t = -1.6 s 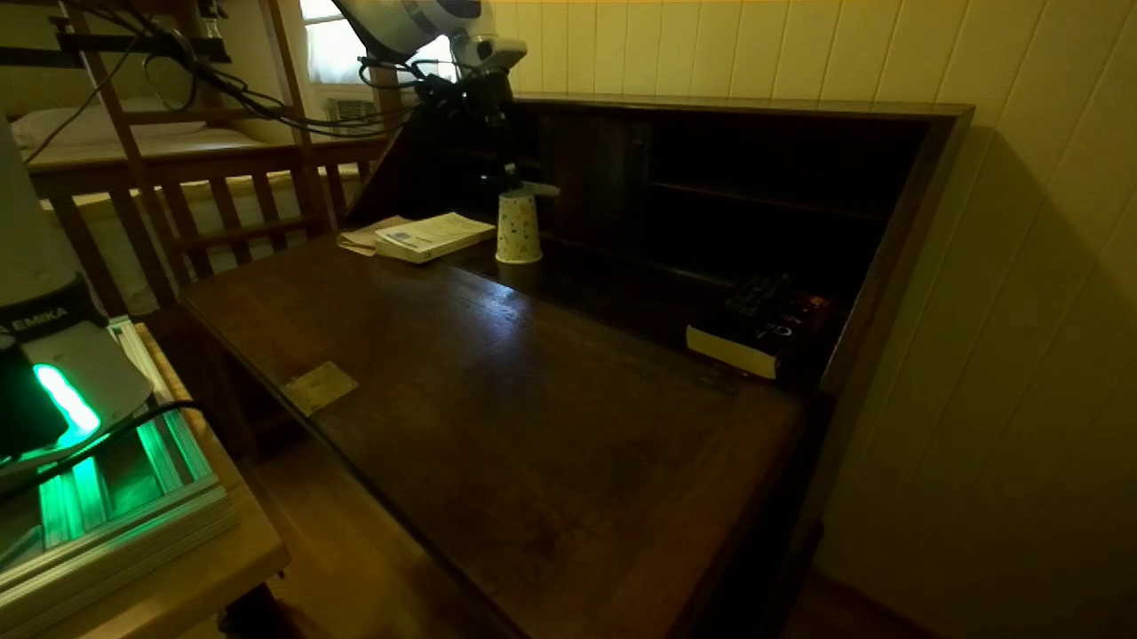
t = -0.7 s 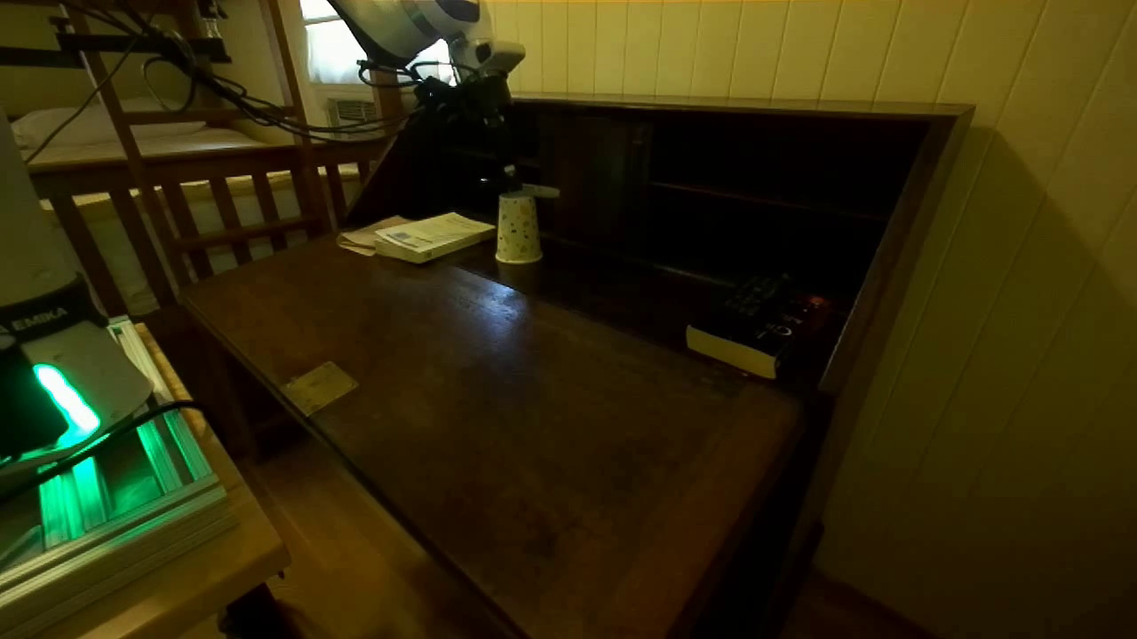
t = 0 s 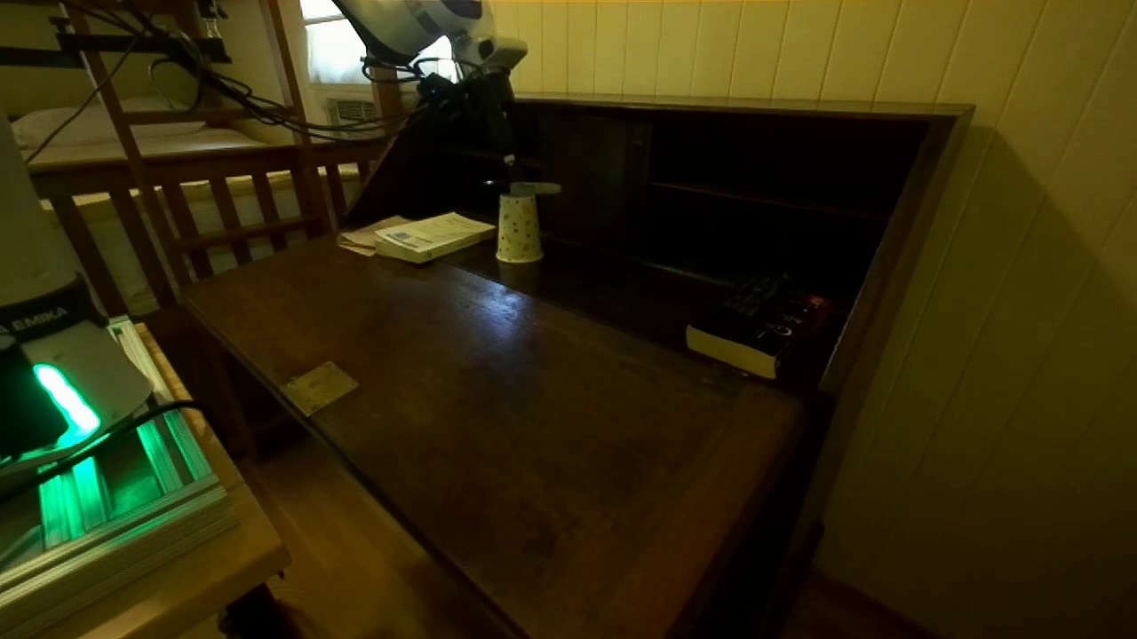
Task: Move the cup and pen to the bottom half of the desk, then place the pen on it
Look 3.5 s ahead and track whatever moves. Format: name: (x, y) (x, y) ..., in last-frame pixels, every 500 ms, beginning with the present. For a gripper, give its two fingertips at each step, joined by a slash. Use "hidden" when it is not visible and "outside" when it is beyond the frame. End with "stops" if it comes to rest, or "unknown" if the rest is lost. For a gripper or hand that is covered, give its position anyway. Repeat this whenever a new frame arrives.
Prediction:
gripper: (519, 179)/(523, 186) (519, 169)/(525, 178) (522, 163)/(528, 173) (526, 143)/(530, 153) (529, 107)/(531, 116) (529, 88)/(523, 97) (523, 82)/(508, 89) (523, 77)/(501, 83)

